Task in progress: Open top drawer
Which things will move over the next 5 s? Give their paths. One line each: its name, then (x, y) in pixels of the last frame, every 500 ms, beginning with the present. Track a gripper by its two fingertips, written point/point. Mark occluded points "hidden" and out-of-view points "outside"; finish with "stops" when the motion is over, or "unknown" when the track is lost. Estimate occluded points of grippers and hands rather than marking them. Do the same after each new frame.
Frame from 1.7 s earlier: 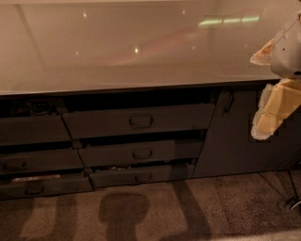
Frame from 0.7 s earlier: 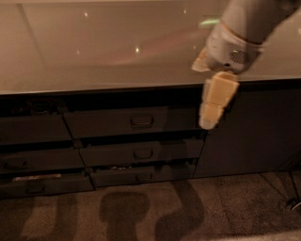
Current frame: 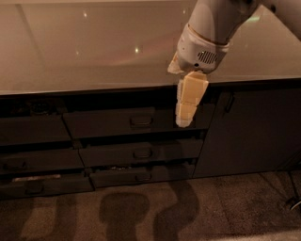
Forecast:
robot gripper: (168, 71)/(182, 126) (170, 79)/(185, 141) (178, 81)/(192, 147) (180, 82)/(193, 144) (186, 92)/(198, 141) (186, 101)/(197, 143) (181, 109)/(195, 156) (177, 114)/(194, 168) (176, 115)/(194, 168) (171, 118)/(187, 168) (171, 117)/(187, 167)

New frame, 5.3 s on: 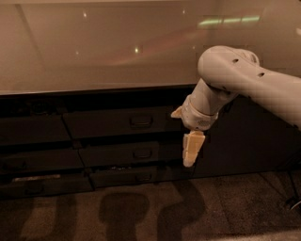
robot gripper: (171, 116)/(187, 166) (179, 109)/(196, 152) (177, 111)/(196, 156) (165, 118)/(192, 168) (162, 122)/(192, 172) (166, 118)/(194, 167) (177, 106)/(201, 152) (179, 99)/(201, 144) (179, 103)/(200, 145) (180, 104)/(202, 146) (178, 108)/(201, 149)

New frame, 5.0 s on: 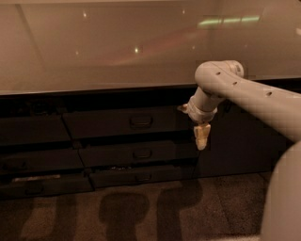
robot gripper: (178, 108)/(201, 149) (175, 114)/(199, 154) (175, 109)/(199, 150) (181, 105)/(203, 144) (185, 103)/(206, 142) (187, 104)/(206, 143) (187, 104)/(203, 140) (187, 104)/(197, 132) (187, 104)/(194, 125) stops

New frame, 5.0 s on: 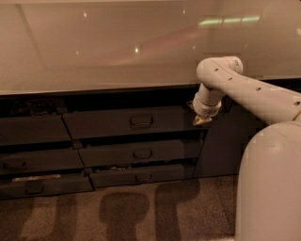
dark gray drawer: (140, 117) (140, 117) (140, 117) (140, 118) (140, 119) (140, 121) (140, 125) stops
robot gripper: (187, 104)/(194, 125) (187, 104)/(194, 124) (187, 104)/(194, 124) (188, 104)/(195, 124) (190, 104)/(197, 123) (190, 106)/(196, 121) (193, 112)/(197, 121) (193, 113)/(197, 121) (195, 116)/(198, 122) stops

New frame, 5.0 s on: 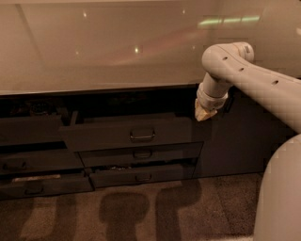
robot gripper: (196, 117)/(198, 120) (194, 113)/(197, 117) (194, 113)/(197, 117) (193, 110)/(199, 120) (190, 100)/(207, 129) (187, 95)/(211, 137) (187, 98)/(210, 140) (184, 109)/(208, 149) (186, 112)/(203, 144) (187, 116)/(198, 139) (188, 120)/(198, 140)

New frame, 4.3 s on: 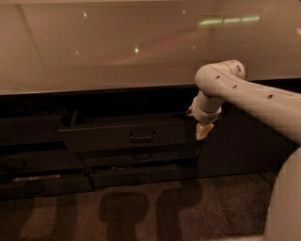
dark gray drawer: (140, 128) (140, 130) (140, 132) (141, 134) (141, 134) (141, 135) (141, 136) (141, 138) (141, 140) stops
robot gripper: (187, 114)/(198, 139) (188, 118)/(198, 140) (189, 122)/(198, 140) (190, 126)/(198, 141) (190, 127)/(198, 142) (190, 128)/(198, 143) (190, 129)/(198, 145) (191, 131)/(200, 148) (191, 134)/(200, 150) stops

